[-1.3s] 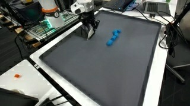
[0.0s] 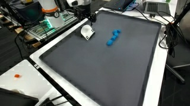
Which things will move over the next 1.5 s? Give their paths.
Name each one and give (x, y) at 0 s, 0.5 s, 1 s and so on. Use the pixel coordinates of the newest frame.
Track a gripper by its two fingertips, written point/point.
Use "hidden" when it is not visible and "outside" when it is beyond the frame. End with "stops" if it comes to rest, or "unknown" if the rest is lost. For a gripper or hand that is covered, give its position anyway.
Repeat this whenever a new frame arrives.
gripper: (80, 22)/(91, 25) (80, 13)/(93, 13) (82, 8)/(95, 4) (87, 6)/outside

